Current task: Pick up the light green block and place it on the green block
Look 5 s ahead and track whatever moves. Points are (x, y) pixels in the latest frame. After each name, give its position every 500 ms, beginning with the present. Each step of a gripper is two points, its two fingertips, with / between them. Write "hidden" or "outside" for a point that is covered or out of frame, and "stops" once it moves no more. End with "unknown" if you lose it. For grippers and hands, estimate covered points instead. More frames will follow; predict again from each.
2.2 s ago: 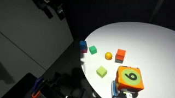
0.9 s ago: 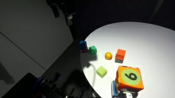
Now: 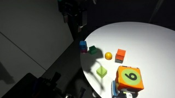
gripper: (78, 32)/(67, 23) (86, 33)/(74, 25) (89, 31)/(78, 25) (89, 31)/(78, 24) (92, 39)/(81, 32) (96, 48)/(86, 42) (100, 55)/(90, 49) (104, 61)/(94, 55) (104, 67)/(94, 60) (104, 72)/(95, 64) (106, 74)/(96, 66)

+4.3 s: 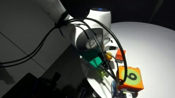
light green block: (102, 72) hidden hidden hidden hidden hidden (97, 65) (95, 57) (94, 52) (94, 50) (94, 48)
large orange soft cube with number 6: (129, 79) (131, 80) (133, 81) (133, 80) (132, 80) (130, 79) stops
gripper: (104, 70)/(94, 63) (105, 74)/(95, 66) (106, 75)/(97, 67) (106, 75)/(96, 68) (103, 74)/(98, 69) (101, 71)/(96, 67) (99, 65)/(94, 62) (98, 58)/(93, 55) (96, 53)/(91, 50) (95, 50)/(91, 47) (95, 48)/(91, 45)

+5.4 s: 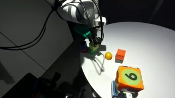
gripper: (95, 47)/(91, 44) (95, 46)/(91, 43) (95, 46)/(91, 43) (93, 46)/(90, 43) (93, 47)/(90, 44) (95, 47)/(89, 42) (95, 45)/(89, 40) (96, 41)/(90, 35) (96, 40)/(89, 35) (94, 42)/(86, 37) (96, 44)/(86, 40)

